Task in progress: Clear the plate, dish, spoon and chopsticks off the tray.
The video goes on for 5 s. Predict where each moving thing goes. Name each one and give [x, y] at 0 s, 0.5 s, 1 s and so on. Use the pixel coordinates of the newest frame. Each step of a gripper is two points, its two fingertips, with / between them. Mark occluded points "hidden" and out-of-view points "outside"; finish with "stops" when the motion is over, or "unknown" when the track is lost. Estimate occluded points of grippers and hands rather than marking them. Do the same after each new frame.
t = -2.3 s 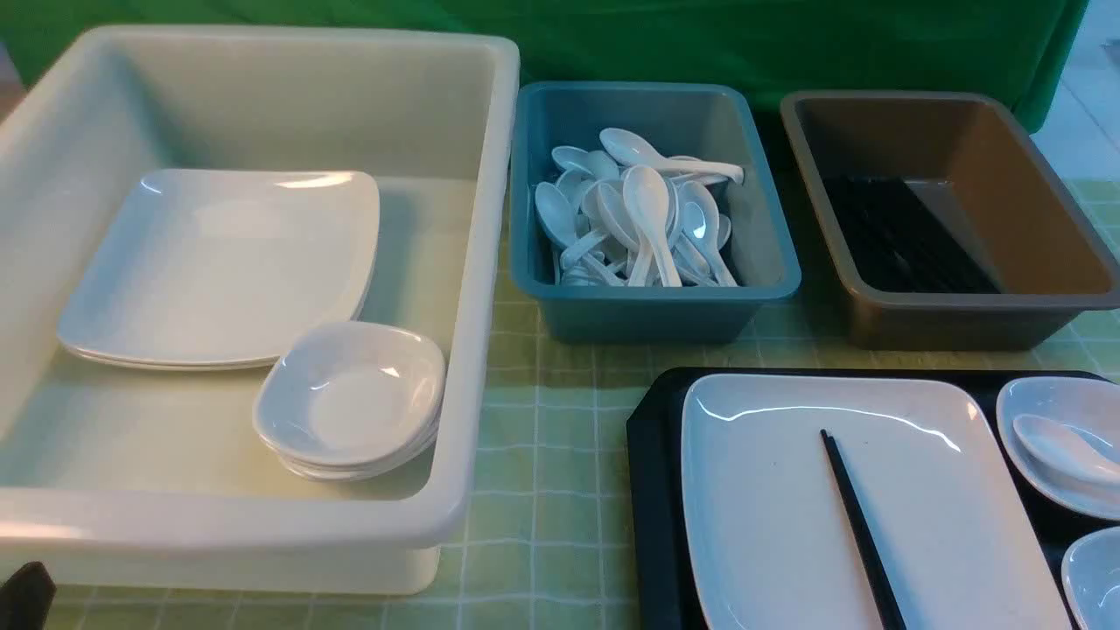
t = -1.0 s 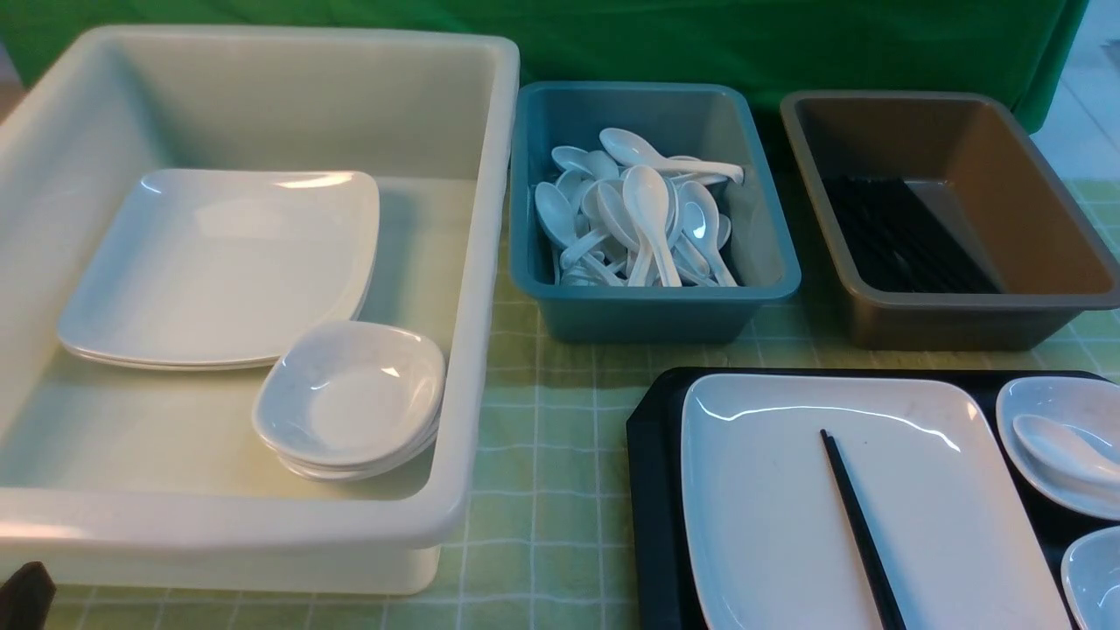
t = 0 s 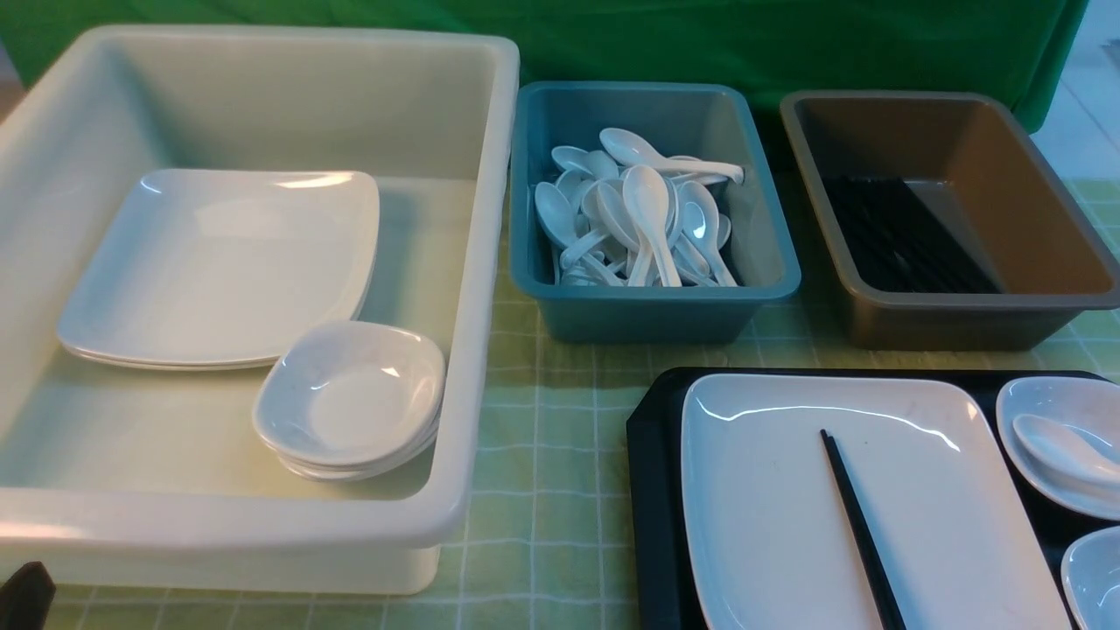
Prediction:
black chopsticks: [868, 549] [868, 549] [868, 549] [868, 549] [869, 551] [900, 526] [1008, 279] [995, 120] [919, 202] [910, 231] [910, 231]
robot's right gripper: outside [1064, 313]/[1065, 313] [1105, 513]/outside [874, 598]/[931, 578] [839, 622]/[895, 606] outside [1002, 247]/[1018, 244] [955, 103]/[969, 102] [916, 158]/[955, 158] outside outside

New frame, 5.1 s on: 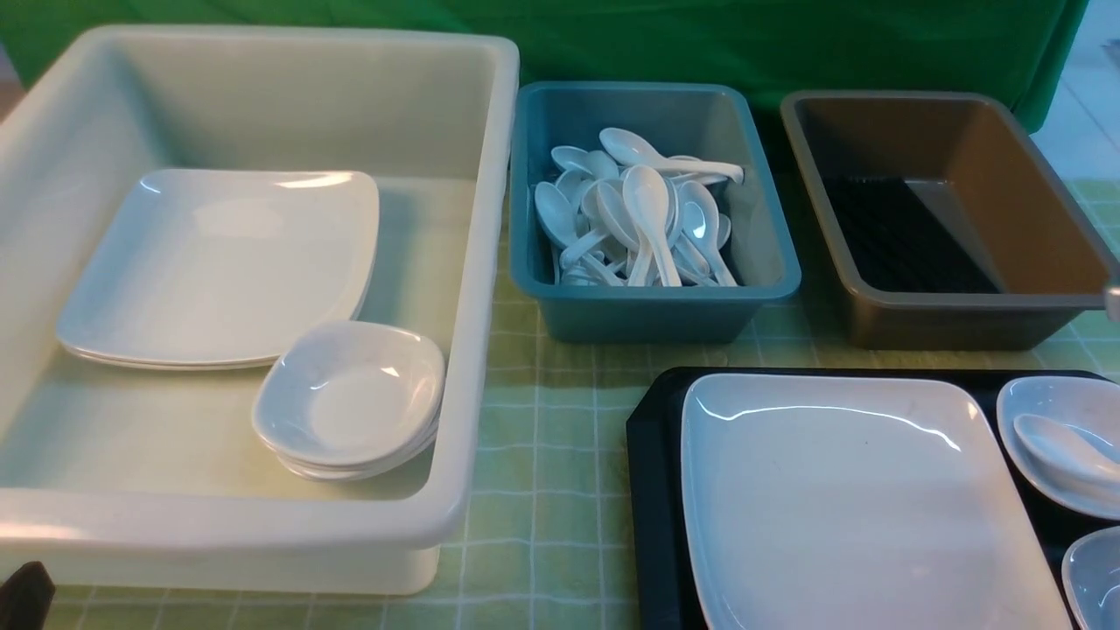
white soup spoon: [1073, 452] [1080, 440] [1087, 429] [938, 346] [749, 245] [672, 206] stops
robot's right gripper: outside outside outside outside [722, 180]/[737, 175] [753, 207]/[781, 196] outside outside outside outside outside

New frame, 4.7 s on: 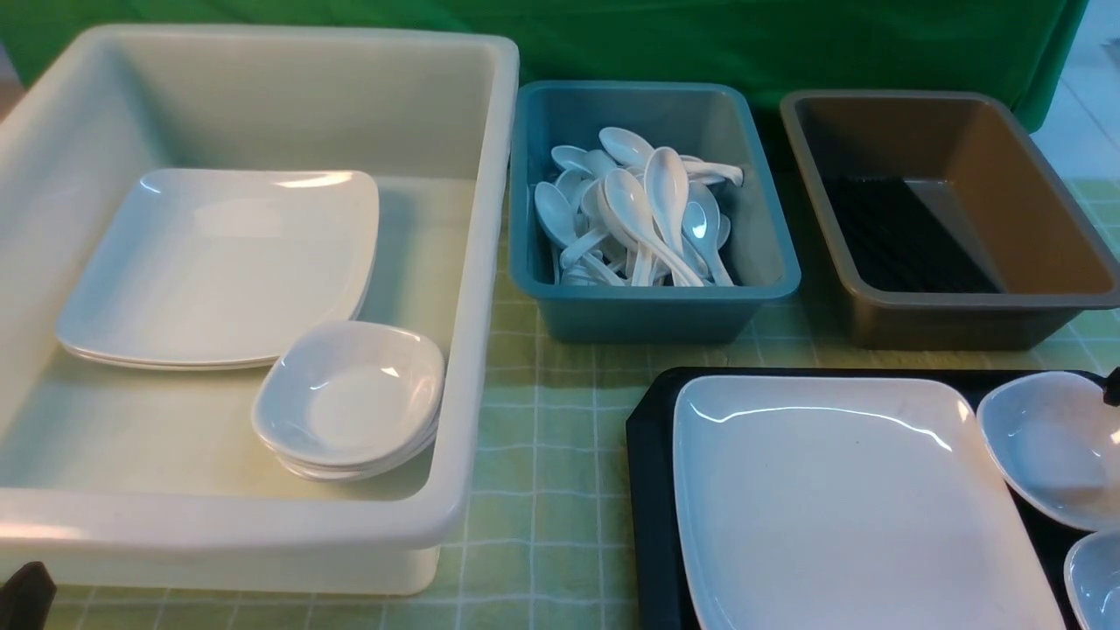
small white dish: [1066, 450] [1073, 437] [1106, 414] [906, 206] [621, 172] [378, 323] [337, 382] [344, 389] stops
robot's right gripper: outside outside outside outside [467, 155]/[470, 154] [378, 282]/[381, 281] [365, 268]/[403, 257] outside outside outside [1104, 552]/[1106, 513]

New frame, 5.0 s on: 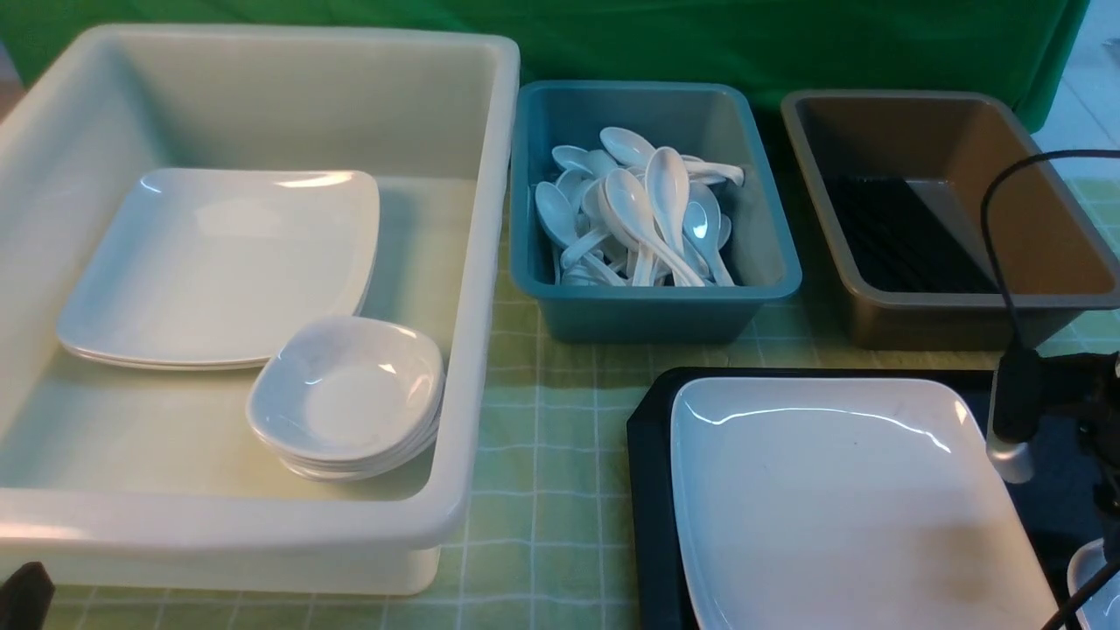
small white dish: [1111, 597] [1109, 600] [1111, 574] [987, 347] [588, 235] [335, 326] [351, 355] [361, 362] [351, 374] [345, 382] [345, 382]
robot's left gripper: [3, 569]/[45, 568] [3, 569]/[44, 568] [3, 569]/[44, 568] [3, 569]/[44, 568] [3, 569]/[44, 568] [3, 569]/[44, 568] [3, 569]/[44, 568] [3, 569]/[44, 568] [3, 569]/[45, 568] [3, 569]/[45, 568] outside/[31, 534]
robot's right gripper: [1102, 549]/[1106, 511] outside/[1118, 556] outside outside [550, 143]/[552, 140] [375, 290]/[378, 288] [344, 298]/[360, 279] [351, 246]/[378, 213] outside outside outside

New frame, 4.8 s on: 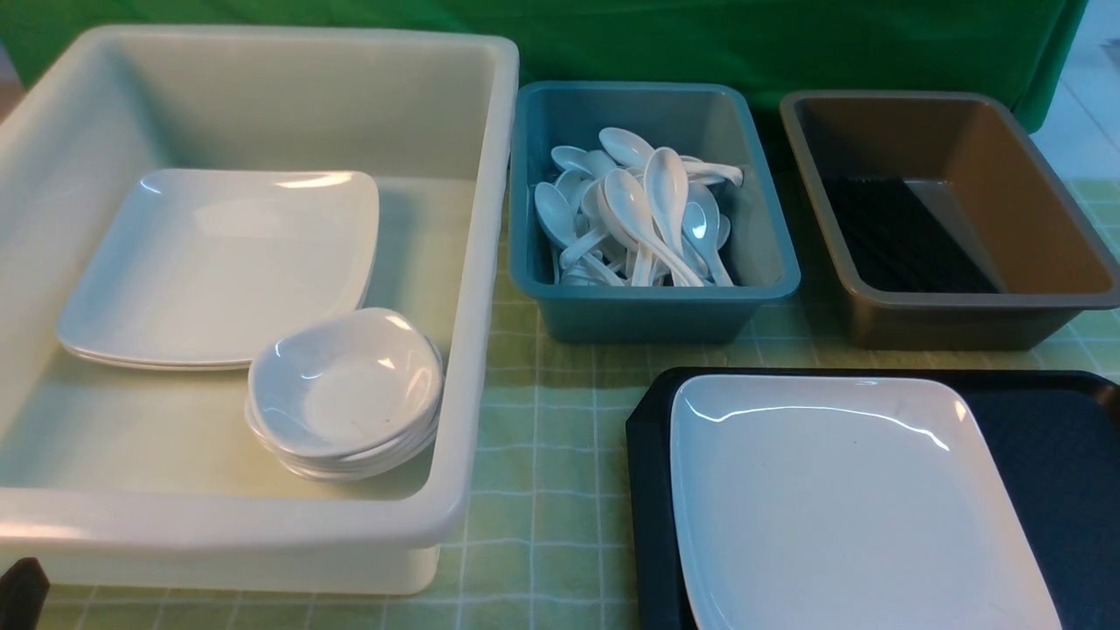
large white square plate: [854, 523] [854, 523] [854, 523] [854, 523] [854, 523] [854, 523] [854, 523] [873, 518] [896, 511] [931, 488] [1003, 411]
robot's left gripper: outside/[41, 565] outside outside [130, 432]/[130, 432] [498, 503]/[499, 502] outside outside outside/[785, 626] [735, 557]/[783, 555] [771, 575]/[815, 565] [828, 532]/[834, 531]

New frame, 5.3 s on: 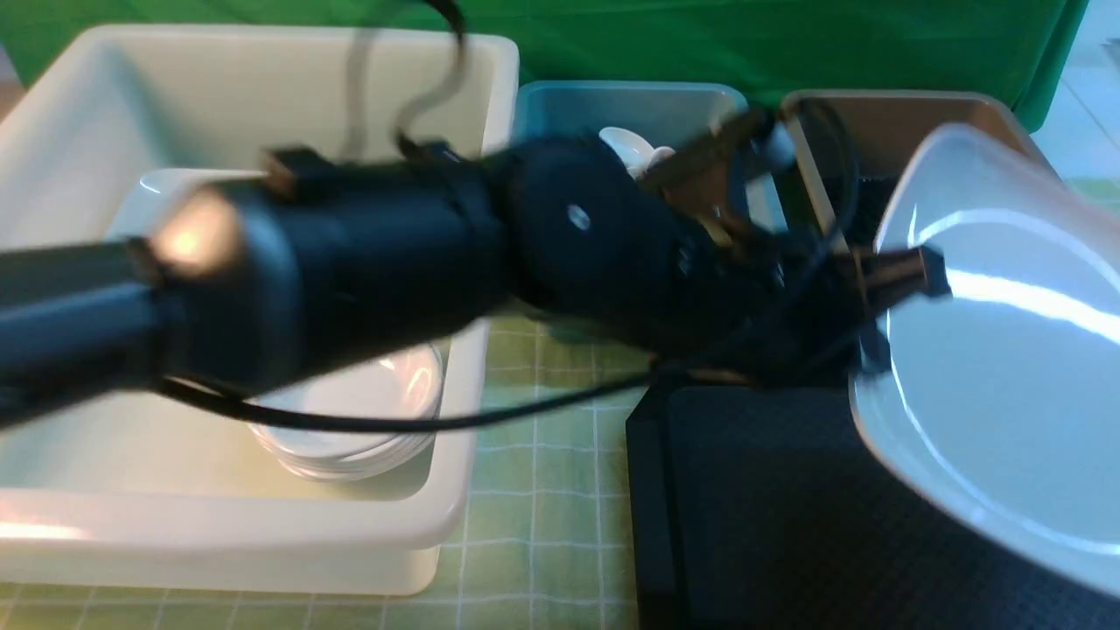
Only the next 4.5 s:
large white square plate: [1047, 364] [510, 119] [188, 119] [178, 188] [185, 208] [193, 228] [209, 248] [221, 260] stops
robot's left gripper: [880, 358]/[887, 356] [283, 27]/[287, 23] [14, 110]/[17, 106] [34, 190]/[37, 187] [33, 212]/[36, 210] [43, 242]/[48, 239] [40, 243]/[90, 228] [3, 144]/[6, 143] outside outside

